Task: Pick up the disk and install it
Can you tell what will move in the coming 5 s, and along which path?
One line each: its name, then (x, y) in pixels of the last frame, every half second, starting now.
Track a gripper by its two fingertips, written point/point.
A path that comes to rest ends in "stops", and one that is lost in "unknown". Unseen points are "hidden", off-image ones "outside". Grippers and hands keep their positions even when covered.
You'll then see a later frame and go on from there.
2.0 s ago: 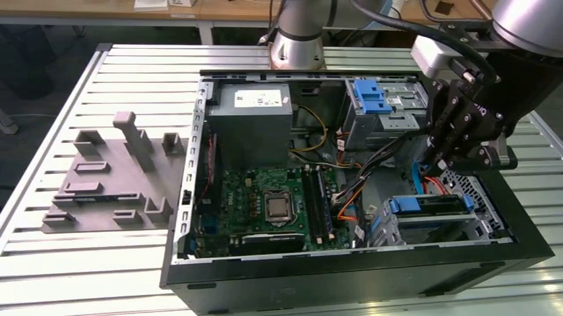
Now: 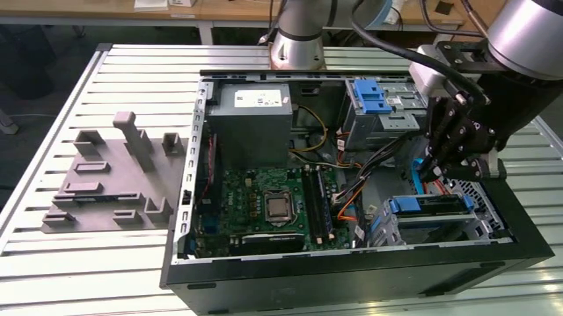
gripper: (426, 173)/(428, 176) (426, 174)/(427, 178) (427, 178)/(428, 182) (428, 180)/(430, 183) (429, 183)/(430, 186) (429, 187)/(430, 190) (429, 188)/(431, 192) stops

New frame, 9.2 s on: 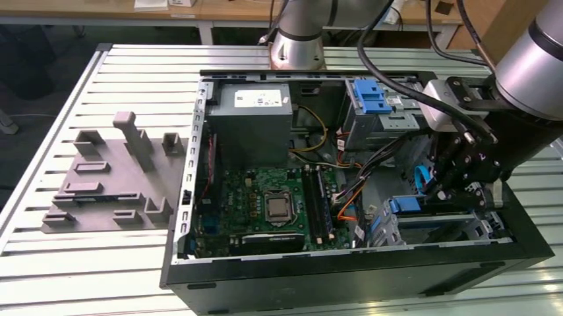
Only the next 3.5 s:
gripper: (430, 194)/(432, 198) (430, 192)/(433, 200) (429, 190)/(434, 202) (428, 187)/(436, 204) (430, 185)/(437, 203) (431, 183)/(439, 201) (433, 181)/(440, 199) (435, 181)/(441, 194)

